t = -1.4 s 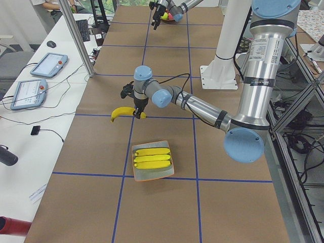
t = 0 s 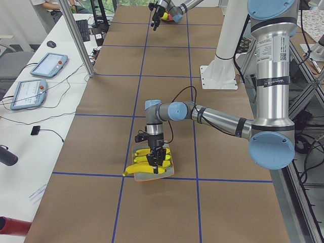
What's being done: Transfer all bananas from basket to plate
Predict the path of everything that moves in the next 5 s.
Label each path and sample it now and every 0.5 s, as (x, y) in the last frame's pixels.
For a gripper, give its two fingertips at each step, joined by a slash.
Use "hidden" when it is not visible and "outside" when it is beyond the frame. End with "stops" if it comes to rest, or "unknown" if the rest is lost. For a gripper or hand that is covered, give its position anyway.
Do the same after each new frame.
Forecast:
large yellow banana: (144, 169) (146, 171) (147, 172) (150, 173) (151, 172) stops
robot's left gripper: (156, 174)/(160, 171) (158, 175)/(162, 173) (160, 176)/(164, 174) (161, 176)/(165, 174) (157, 170)/(166, 165) (150, 155)/(161, 150) (142, 138)/(151, 130) (133, 128)/(139, 116) (123, 132)/(129, 118) (122, 138)/(127, 123) (124, 142)/(129, 127)
robot's right gripper: (152, 27)/(154, 30) (152, 27)/(154, 30) (152, 27)/(154, 30) (152, 27)/(154, 30) (151, 25)/(153, 29) (149, 20)/(151, 23) (148, 14)/(149, 14) (150, 12)/(151, 11) (152, 10)/(151, 6) (152, 8)/(151, 4) (151, 7)/(150, 3)

